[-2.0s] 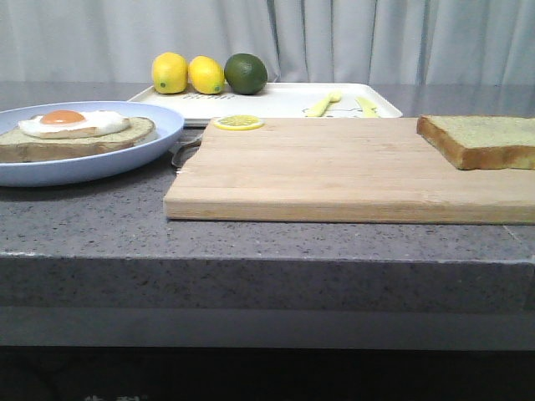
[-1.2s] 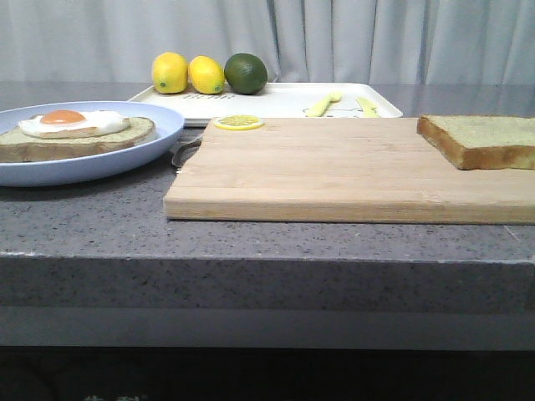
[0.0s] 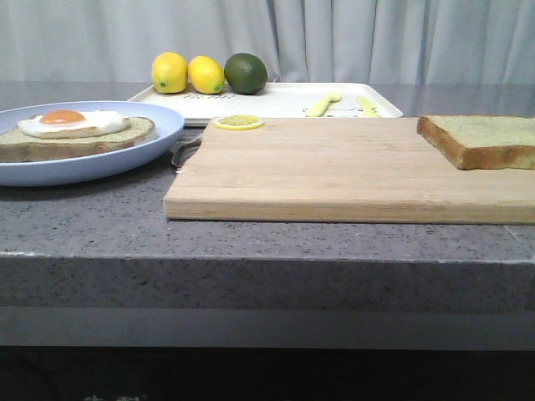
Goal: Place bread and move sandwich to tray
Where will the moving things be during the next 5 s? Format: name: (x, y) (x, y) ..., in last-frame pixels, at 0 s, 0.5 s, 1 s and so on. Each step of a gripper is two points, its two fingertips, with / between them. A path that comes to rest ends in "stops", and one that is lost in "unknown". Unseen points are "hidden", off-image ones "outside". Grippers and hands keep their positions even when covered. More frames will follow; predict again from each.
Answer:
plain bread slice: (485, 142) (485, 142) (485, 142) (485, 142) (485, 142) (484, 142) (482, 141) (480, 139) (479, 90) (365, 34) (115, 18)

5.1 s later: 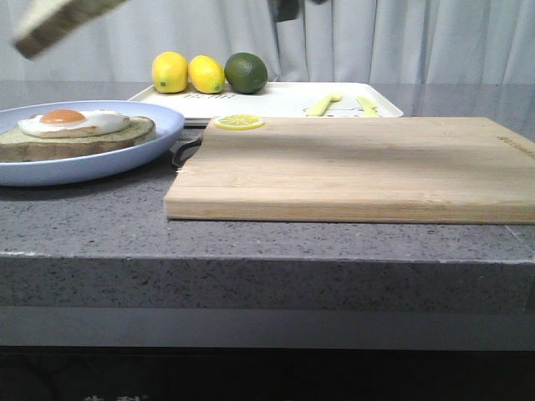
plain bread slice: (71, 15) (55, 49) (56, 82) (59, 90) (68, 99) (73, 105) stops
right gripper: outside (89, 18)/(103, 28) (82, 46)/(98, 65) (86, 38)/(107, 60) (95, 15)/(129, 45) (100, 2)/(142, 36) outside outside outside outside outside

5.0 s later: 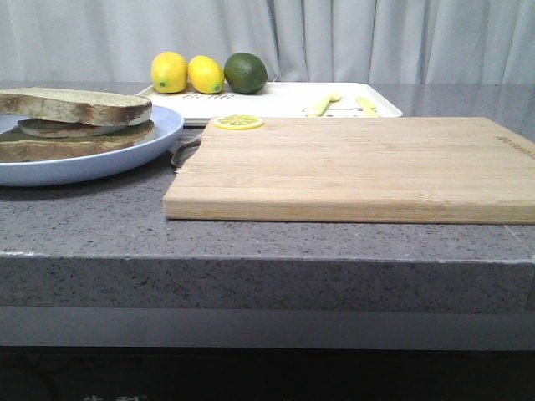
plain bread slice: (72, 107) (74, 106) (89, 88) (151, 14) (180, 50) (190, 70) stops
light blue plate: (77, 144) (79, 143) (94, 124) (148, 43) (183, 77) (188, 95) stops
fried egg: (74, 125) (75, 125) (93, 106) (157, 29) (188, 66) (192, 84) stops
toast slice: (74, 141) (76, 141) (92, 123) (155, 44) (186, 77) (191, 93) stops
left gripper: outside outside outside (78, 35)/(66, 45) (122, 85)/(115, 93) (129, 59)/(99, 87) (97, 3)/(51, 29) outside outside outside outside

